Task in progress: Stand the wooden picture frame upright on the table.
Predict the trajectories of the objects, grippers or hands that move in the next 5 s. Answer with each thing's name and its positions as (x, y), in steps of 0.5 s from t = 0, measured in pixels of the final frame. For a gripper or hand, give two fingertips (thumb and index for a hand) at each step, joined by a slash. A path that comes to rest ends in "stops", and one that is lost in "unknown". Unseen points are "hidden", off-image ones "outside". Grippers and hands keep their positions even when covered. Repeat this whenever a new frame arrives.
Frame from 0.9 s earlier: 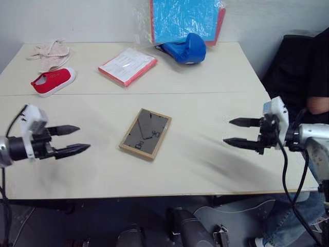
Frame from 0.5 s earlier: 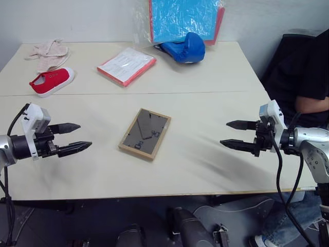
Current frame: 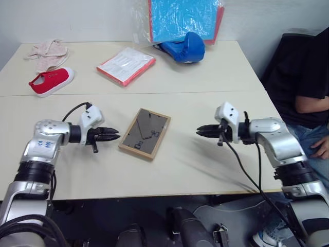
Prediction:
wooden picture frame: (145, 133) (157, 137) (160, 138) (160, 135) (160, 131) (159, 127) (158, 123) (156, 120) (154, 117) (155, 114) (162, 114)
left gripper: (119, 132)/(121, 136) (133, 145)/(135, 147) (142, 147)/(145, 145) (148, 147)/(151, 144) (152, 146)/(156, 144) (153, 143)/(156, 140) (153, 140)/(156, 137) (132, 131)/(138, 136) (111, 122)/(120, 134) (100, 117)/(114, 135) (102, 115)/(116, 137)
right gripper: (196, 129)/(196, 133) (186, 133)/(185, 135) (180, 138)/(179, 140) (181, 129)/(180, 136) (184, 118)/(181, 131) (190, 113)/(186, 131) (204, 104)/(197, 131) (189, 103)/(185, 123) (173, 103)/(173, 116) (165, 117)/(163, 124) (183, 128)/(179, 140)
human hand: (311, 147)/(311, 156) (309, 146)/(309, 156) (313, 150)/(315, 160) (313, 149)/(315, 159) (313, 147)/(314, 157) outside outside outside (299, 139)/(301, 149) (306, 144)/(306, 154) (315, 148)/(316, 158)

